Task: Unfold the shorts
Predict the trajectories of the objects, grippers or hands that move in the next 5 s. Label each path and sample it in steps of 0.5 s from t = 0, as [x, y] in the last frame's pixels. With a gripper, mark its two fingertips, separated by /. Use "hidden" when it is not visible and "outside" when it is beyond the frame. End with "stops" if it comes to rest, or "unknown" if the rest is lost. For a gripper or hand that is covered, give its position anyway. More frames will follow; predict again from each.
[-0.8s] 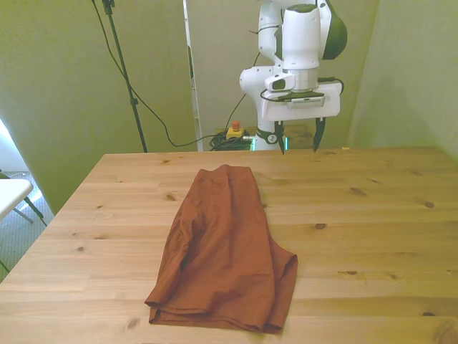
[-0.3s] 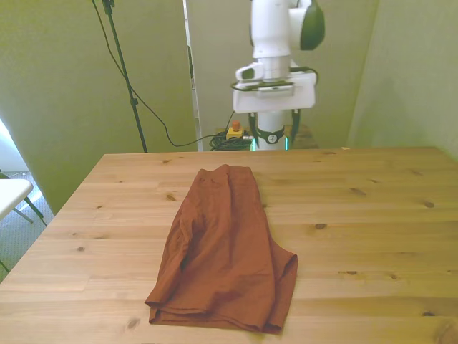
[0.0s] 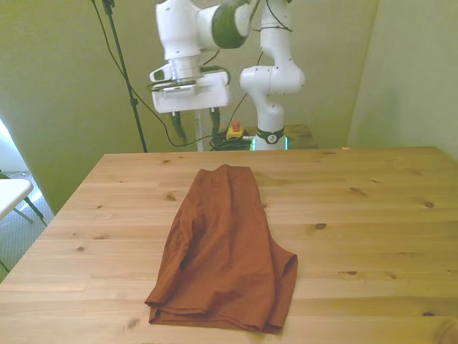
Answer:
rust-brown shorts: [223, 255] [223, 255] [223, 255] [223, 255] [223, 255] [223, 255] [226, 254] [234, 251] stops
gripper: [194, 141]/[222, 139] [180, 161]/[202, 153] [194, 175]/[216, 166] [201, 176]/[222, 166] [207, 173]/[222, 164] [213, 174]/[219, 170] [232, 161]/[232, 161] [282, 149]/[282, 149] [286, 155]/[295, 148] [272, 159]/[296, 147] [177, 201]/[208, 200]

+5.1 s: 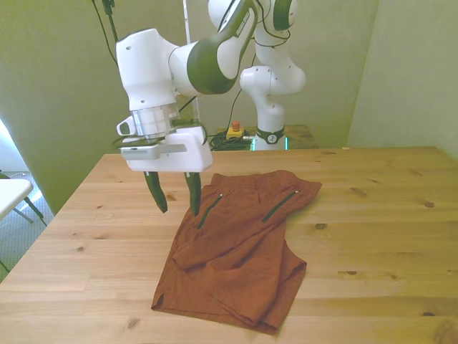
rust-brown shorts: [237, 250] [237, 250] [237, 250] [237, 250] [237, 250] [237, 250] [247, 253] [257, 256] [268, 259] stops
gripper: [173, 204]/[203, 205] [162, 226]/[183, 238] [175, 243]/[199, 255] [182, 247]/[201, 256] [186, 250]/[194, 254] [194, 253]/[195, 253] [260, 238]/[260, 238] [339, 257]/[339, 257] [393, 259]/[393, 259] [381, 240]/[394, 235] [294, 233]/[323, 231]

